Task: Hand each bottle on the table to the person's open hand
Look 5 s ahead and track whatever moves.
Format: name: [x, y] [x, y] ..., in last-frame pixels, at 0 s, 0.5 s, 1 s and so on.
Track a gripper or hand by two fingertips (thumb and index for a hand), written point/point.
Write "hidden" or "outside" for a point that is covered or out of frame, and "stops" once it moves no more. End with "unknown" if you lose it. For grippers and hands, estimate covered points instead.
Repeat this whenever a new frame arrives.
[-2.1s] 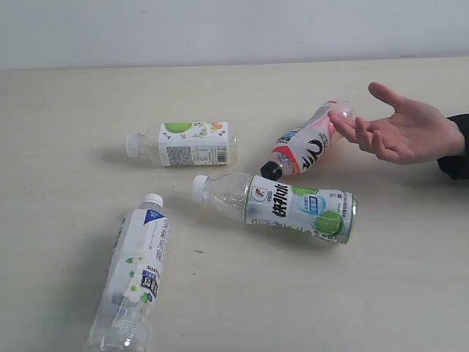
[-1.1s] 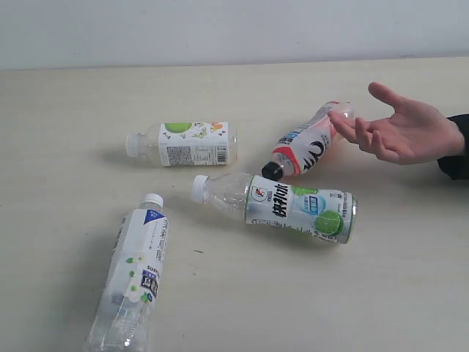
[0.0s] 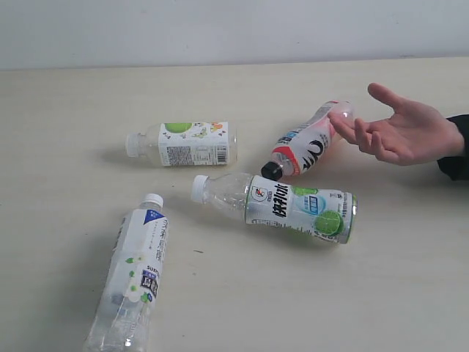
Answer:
clear bottle with lime label: [278, 205] [278, 205] [278, 205] [278, 206] [277, 208] [276, 213] [283, 221] [284, 188] [394, 125] [430, 119] [401, 111]
person's hand: [370, 87]/[329, 114] [371, 88]/[330, 115] [371, 89]/[330, 115] [372, 90]/[331, 116] [372, 90]/[331, 116] [372, 91]/[331, 117] [372, 91]/[330, 117] [372, 92]/[329, 118] [372, 94]/[327, 119] [367, 93]/[327, 122] [377, 97]/[333, 113]
robot's right gripper: outside [338, 200]/[354, 167] [294, 236]/[299, 182] [288, 222]/[287, 161] [283, 243]/[282, 188] [282, 247]/[282, 200] [294, 251]/[293, 212] [286, 223]/[296, 182] [385, 152]/[430, 120] [404, 141]/[452, 133] [372, 129]/[412, 122]

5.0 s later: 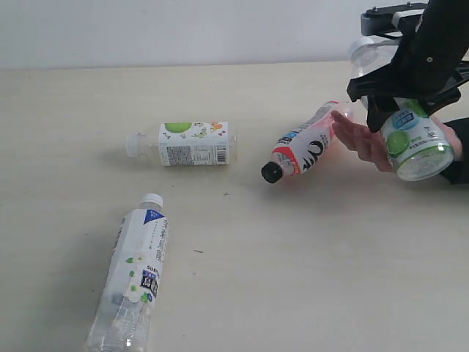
clear bottle with lime label: [401, 111] [399, 125] [397, 128] [396, 129] [395, 130] [394, 130] [396, 127] [400, 120] hidden hidden hidden
person's hand: [377, 97]/[333, 113] [392, 109]/[344, 105] [391, 110]/[346, 106] [390, 110]/[345, 106] [389, 111]/[344, 107] [388, 111]/[339, 109] [388, 92]/[340, 106] [391, 65]/[347, 98] outside outside outside
robot's right gripper: [372, 129]/[412, 122] [373, 143]/[412, 135] [367, 144]/[418, 133] [363, 144]/[422, 132] [374, 110]/[439, 97] [426, 25]/[432, 23] outside outside outside outside outside

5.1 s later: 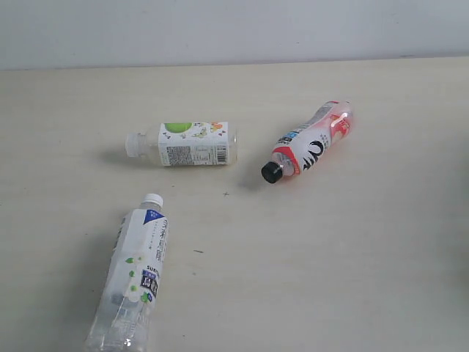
person's hand: outside outside outside [378, 65]/[330, 97] [372, 81]/[321, 117] [370, 87]/[320, 122] [367, 89]/[320, 125] [367, 89]/[320, 129] [371, 92]/[324, 132] [375, 98]/[328, 133] [373, 104]/[328, 132]
robot's right gripper: outside outside outside outside outside [395, 49]/[395, 49] [313, 124]/[308, 89] [311, 139]/[292, 92] [312, 156]/[281, 109] [315, 172]/[282, 131] [311, 172]/[284, 140]

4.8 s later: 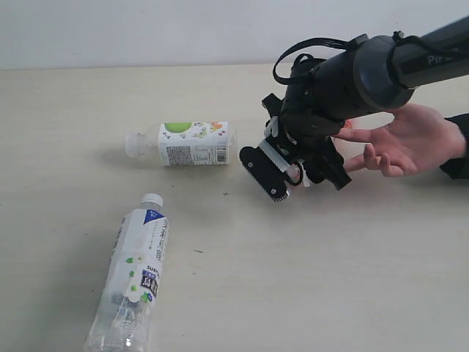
pink bottle with black cap: [311, 144] [311, 142] [314, 126] [321, 94] [328, 63] [365, 57] [381, 83] [382, 85] [385, 89] [395, 103] [414, 118]
person's hand: [374, 103]/[328, 132] [370, 105]/[332, 128] [365, 106]/[336, 124] [362, 107]/[332, 127] [360, 109]/[327, 130] [362, 101]/[325, 127] [372, 103]/[325, 126] [376, 105]/[325, 125] [380, 105]/[325, 124] [386, 104]/[327, 121] [399, 104]/[330, 114]
robot's right gripper: [314, 172]/[286, 141] [310, 172]/[284, 139] [305, 153]/[283, 116] [297, 132]/[280, 89] [294, 89]/[297, 37] [324, 72]/[345, 21] [331, 87]/[373, 47] [315, 69]/[362, 35] [349, 62]/[403, 46] [351, 87]/[401, 71] [380, 101]/[430, 85]

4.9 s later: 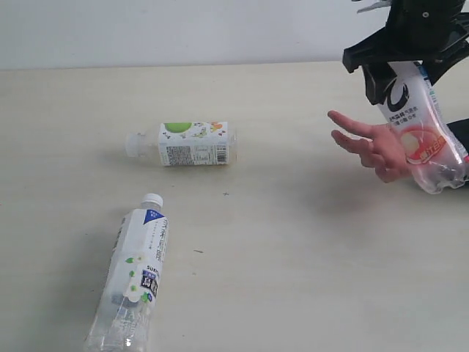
pink bottle with black cap: [415, 114] [411, 136] [408, 146] [410, 145] [409, 144] [408, 144] [417, 137] [450, 103] hidden hidden hidden
person's hand: [399, 103]/[329, 114] [399, 109]/[332, 117] [403, 114]/[335, 125] [405, 114]/[338, 125] [406, 113]/[340, 123] [406, 111]/[340, 120] [412, 97]/[349, 111] [440, 41]/[385, 75] outside outside outside
robot's right gripper: [375, 101]/[424, 85] [369, 128]/[415, 112] [368, 139]/[413, 123] [371, 138]/[416, 122] [368, 140]/[425, 118] [368, 139]/[431, 113] [383, 83]/[446, 58] outside outside outside outside

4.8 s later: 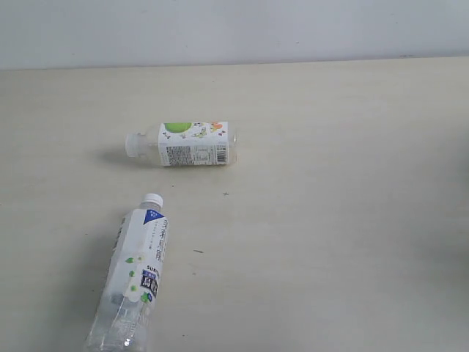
person's hand: outside outside [426, 19]/[374, 40] [372, 65]/[324, 96] [362, 75]/[315, 106] stops
robot's left gripper: outside outside outside outside outside outside [11, 254]/[42, 250] [43, 250]/[59, 251] [13, 278]/[59, 281] [67, 271]/[119, 285] [99, 269]/[154, 288]

